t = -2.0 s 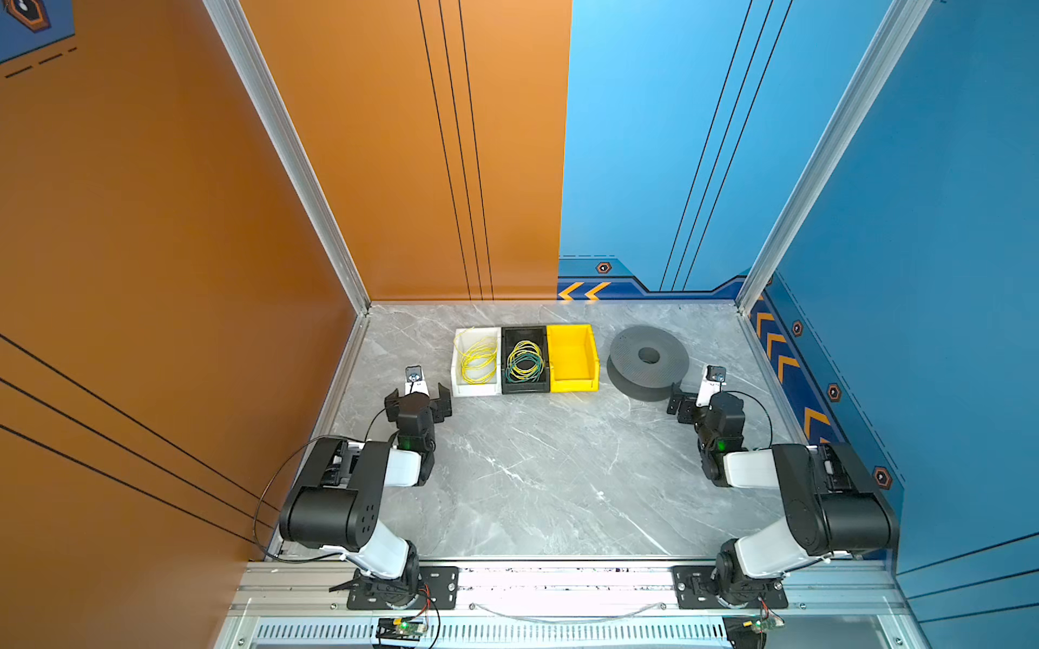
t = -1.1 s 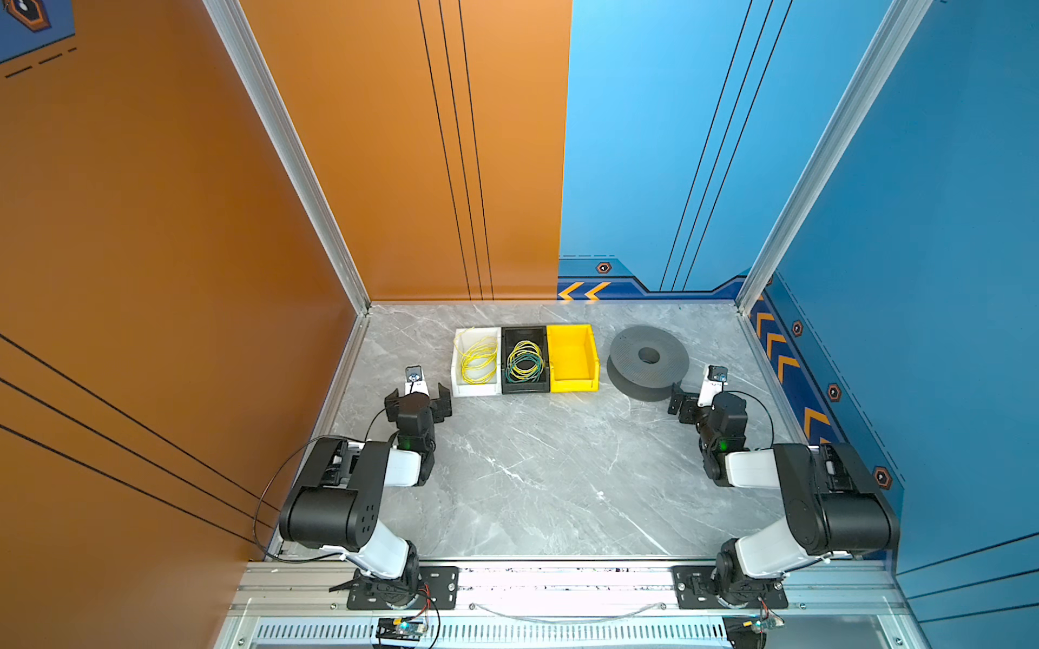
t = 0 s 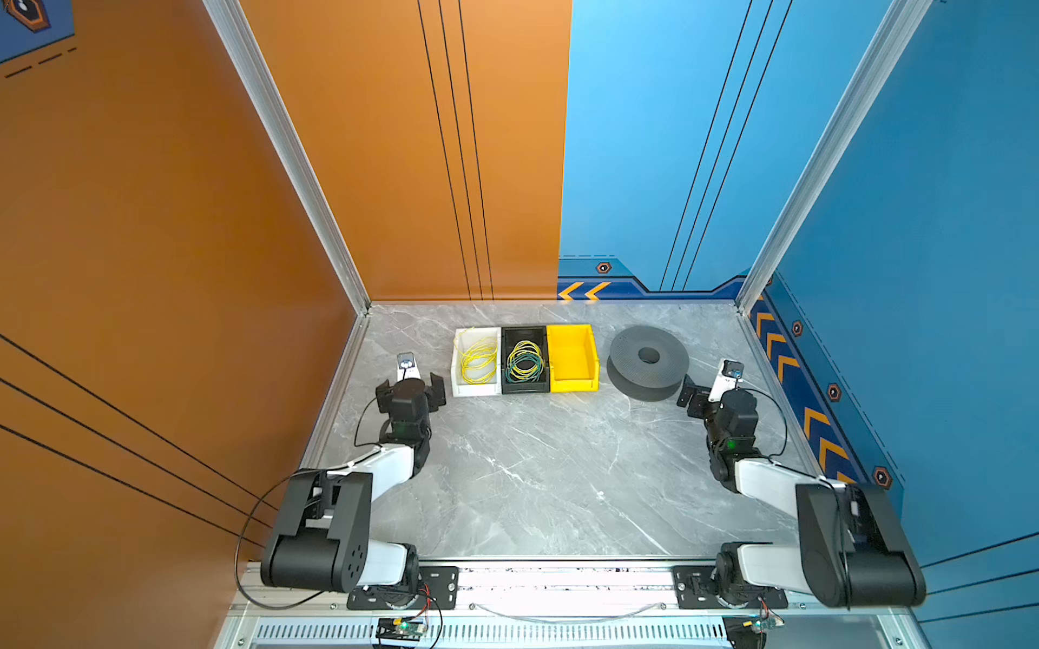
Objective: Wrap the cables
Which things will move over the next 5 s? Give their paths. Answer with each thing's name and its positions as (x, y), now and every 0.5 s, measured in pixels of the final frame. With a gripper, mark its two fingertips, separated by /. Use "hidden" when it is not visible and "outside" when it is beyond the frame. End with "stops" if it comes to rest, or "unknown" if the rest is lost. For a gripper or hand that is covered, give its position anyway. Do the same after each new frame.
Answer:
dark gray spool: (648, 362) (648, 362) (648, 362) (648, 362) (648, 361) (654, 359) (672, 342) (597, 391) (537, 431) (532, 435) (531, 438)
robot's left gripper: (391, 381)/(431, 375) (433, 354)/(477, 353) (503, 383)/(541, 388) (510, 387)/(548, 391) (518, 383)/(557, 389) (517, 385)/(556, 392) (490, 383)/(525, 382) (473, 389)/(502, 383) (469, 399)/(495, 392) (469, 403)/(495, 397) (477, 412)/(503, 407)
robot's right gripper: (688, 377)/(729, 384) (714, 332)/(745, 349) (687, 360)/(704, 384) (670, 365)/(679, 383) (670, 358)/(672, 364) (679, 350)/(679, 350) (698, 331)/(698, 331) (612, 367)/(613, 368) (550, 409)/(550, 410) (551, 415)/(551, 415) (554, 425)/(557, 430)

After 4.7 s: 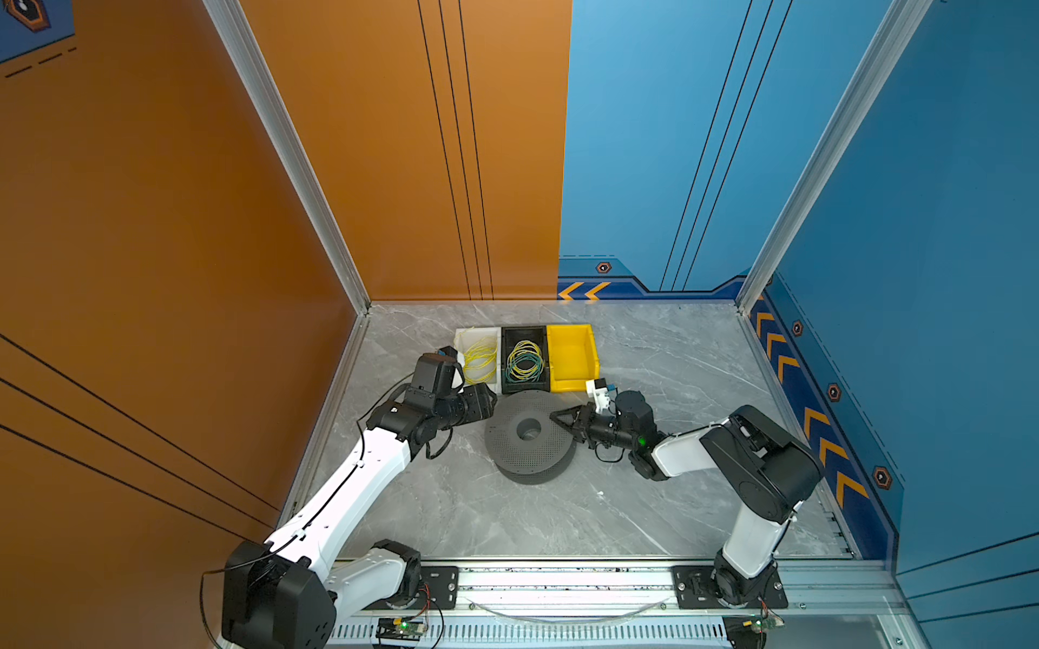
green cable: (524, 362) (524, 362) (524, 362) (524, 362) (524, 362) (524, 362) (525, 360) (525, 358) (525, 358) (533, 364) (540, 377)
robot's left gripper: (471, 405)/(496, 398) (480, 415)/(506, 411) (499, 386)/(522, 388) (521, 361)/(539, 366) (524, 365)/(542, 371) (529, 367)/(537, 370) (529, 366)/(530, 366) (523, 342)/(524, 342) (520, 343)/(521, 343) (521, 343)/(522, 343) (531, 376)/(531, 376)
robot's right gripper: (551, 416)/(552, 418) (554, 426)/(561, 435) (577, 407)/(597, 413) (619, 392)/(642, 398) (636, 398)/(659, 407) (640, 400)/(662, 409) (642, 399)/(663, 408) (641, 395)/(663, 404) (631, 390)/(652, 398) (608, 367)/(626, 372) (573, 376)/(588, 375)

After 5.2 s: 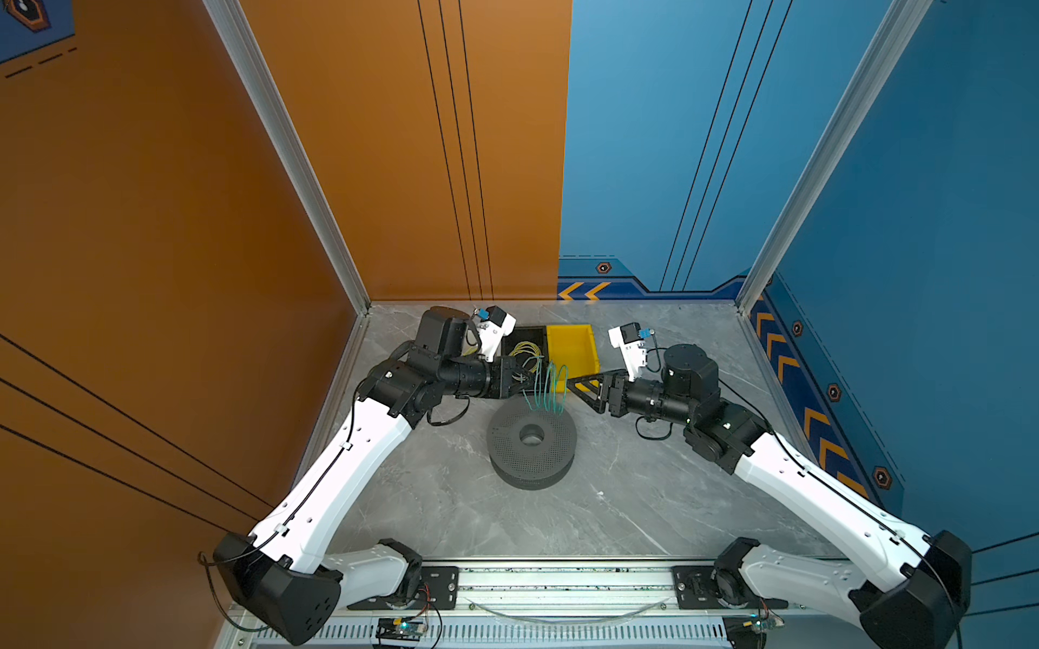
green cable: (542, 386) (544, 385) (547, 383) (556, 375) (575, 361) (575, 356) (564, 352) (585, 357) stops
robot's left gripper: (534, 379)/(535, 379) (536, 377)/(537, 377) (539, 380)/(540, 380) (520, 371)/(521, 371) (465, 341)/(466, 341) (415, 314)/(416, 314) (373, 285)/(373, 284) (452, 278)/(452, 278) (474, 277)/(475, 277) (480, 286)/(480, 286) (476, 290)/(476, 290)
robot's right gripper: (569, 383)/(582, 380) (567, 380)/(577, 377) (568, 378)/(577, 376) (586, 374)/(587, 374) (677, 380)/(678, 380) (736, 411)/(736, 411) (747, 429)/(748, 429) (698, 395)/(719, 407) (683, 350)/(713, 358) (575, 362)/(598, 346) (562, 362)/(565, 359)

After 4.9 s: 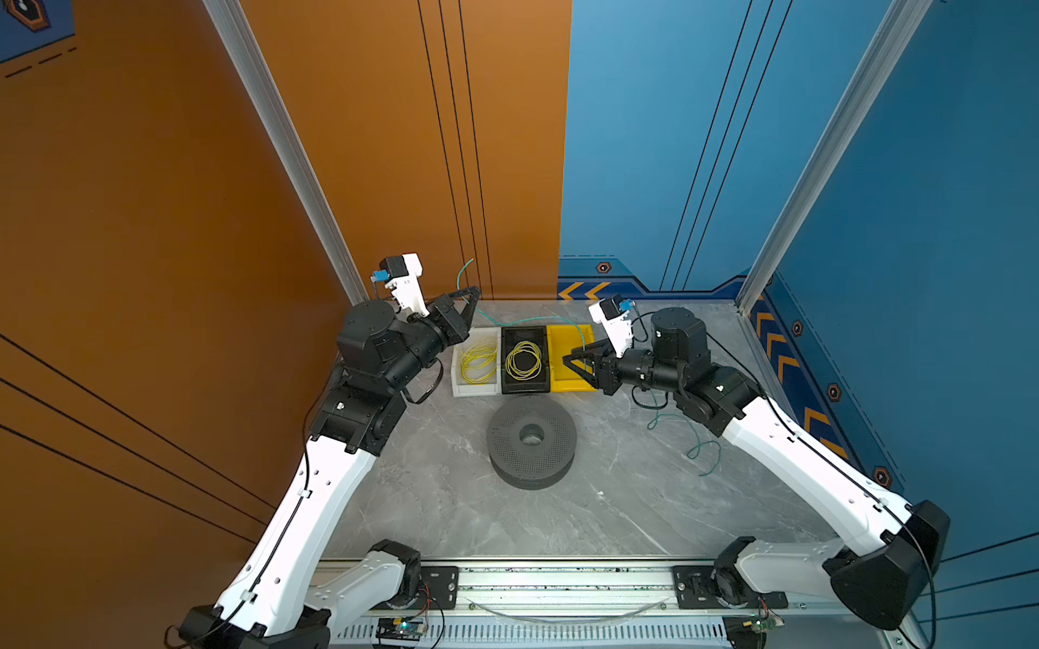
green cable: (596, 360) (573, 355) (560, 357) (558, 364) (560, 362) (560, 357) (564, 352) (591, 344) (579, 359) (569, 368) (568, 366)
robot's left gripper: (478, 291)/(478, 290) (451, 278)/(452, 278) (463, 282)/(464, 281) (456, 316)/(471, 306) (460, 316)/(461, 316) (424, 287)/(424, 287) (416, 267)/(416, 267) (389, 296)/(411, 274) (519, 355)/(539, 349) (534, 331)/(547, 326) (538, 325)/(538, 325)
robot's right gripper: (564, 360)/(572, 353) (564, 378)/(565, 377) (570, 387)/(570, 386) (579, 391)/(579, 391) (586, 389)/(587, 389) (594, 382)/(594, 382) (583, 380)/(584, 380) (591, 355)/(592, 355) (555, 354)/(556, 353) (534, 362)/(534, 362) (530, 364)/(530, 363)

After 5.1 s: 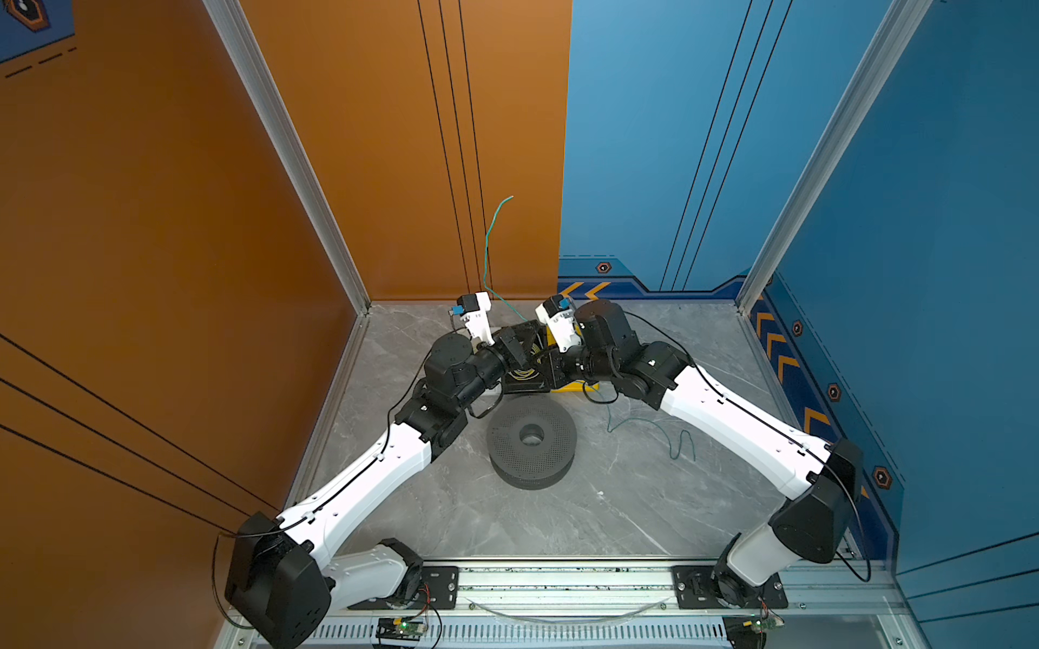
green cable: (568, 365) (551, 354) (535, 344) (524, 337) (524, 337) (524, 337) (492, 309) (470, 300) (452, 297) (450, 302) (506, 336)
robot's left gripper: (537, 324)/(537, 323) (531, 320)/(532, 320) (512, 313)/(513, 313) (517, 304)/(517, 304) (517, 308)/(518, 307) (517, 307)/(518, 307) (476, 268)/(476, 268) (419, 250)/(420, 249) (377, 250)/(377, 249) (377, 252)/(377, 252) (437, 263)/(438, 262)
robot's right gripper: (529, 362)/(529, 362) (524, 362)/(528, 360) (595, 322)/(620, 316) (663, 386)/(687, 392) (650, 435)/(666, 438) (652, 441)/(653, 441) (673, 426)/(674, 427) (702, 412)/(703, 412) (718, 415)/(719, 415) (722, 422)/(723, 423) (715, 411)/(745, 416)

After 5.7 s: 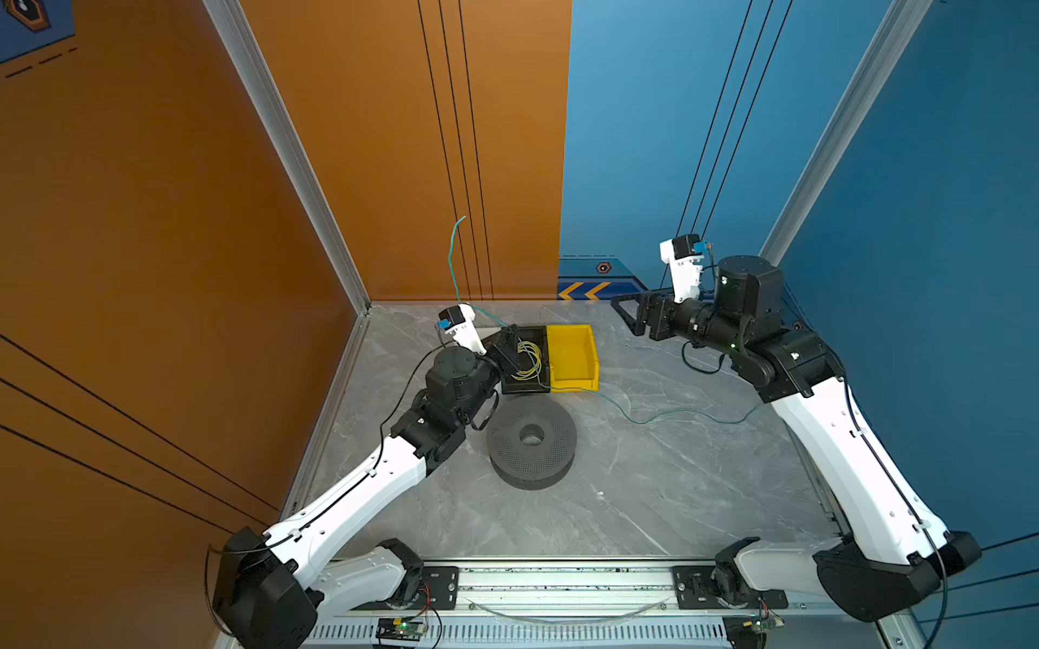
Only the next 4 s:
green cable: (584, 383) (570, 402) (570, 403) (571, 405) (583, 420) (602, 445) (621, 469) (628, 490) (632, 509)
robot's left gripper: (517, 327)/(517, 327) (528, 360)/(528, 360) (529, 362)/(530, 362) (530, 366)/(531, 366) (530, 366)/(531, 366) (507, 386)/(536, 378) (463, 367)/(485, 357) (470, 417)/(483, 408) (483, 459)/(498, 449)
robot's right gripper: (615, 300)/(644, 296) (494, 332)/(511, 312) (474, 340)/(486, 319) (470, 325)/(472, 323) (471, 322)/(472, 322) (497, 306)/(497, 305) (509, 375)/(509, 374) (530, 422)/(531, 421) (527, 436)/(527, 436)

